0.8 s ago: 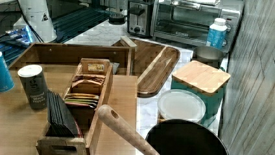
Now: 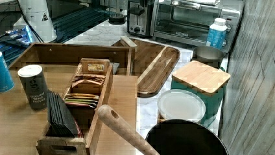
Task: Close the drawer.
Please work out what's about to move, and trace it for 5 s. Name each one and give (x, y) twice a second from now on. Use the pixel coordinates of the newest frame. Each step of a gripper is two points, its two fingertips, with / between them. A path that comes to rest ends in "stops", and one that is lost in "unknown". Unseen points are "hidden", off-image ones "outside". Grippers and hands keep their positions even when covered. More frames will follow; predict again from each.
wooden drawer: (74, 67) (74, 67) (74, 67) (74, 67) (74, 67) (74, 67) (74, 67) (74, 68) (73, 69) (72, 73) (70, 76)
robot gripper: outside (141, 6)/(144, 6) (136, 10)/(139, 10) (121, 25)/(124, 25) (106, 38)/(109, 38) (101, 42)/(104, 42) (96, 46)/(99, 46) (85, 49)/(88, 49) (68, 51)/(71, 51) (72, 54)/(75, 54) (77, 57)/(80, 57)

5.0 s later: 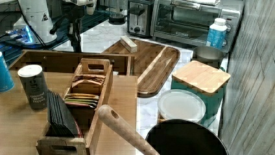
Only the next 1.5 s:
wooden drawer: (70, 76) (64, 87) (61, 94) (58, 100)
robot gripper: (77, 57)/(80, 57) (72, 67)/(75, 67) (67, 73)/(71, 73) (64, 78)/(68, 78)

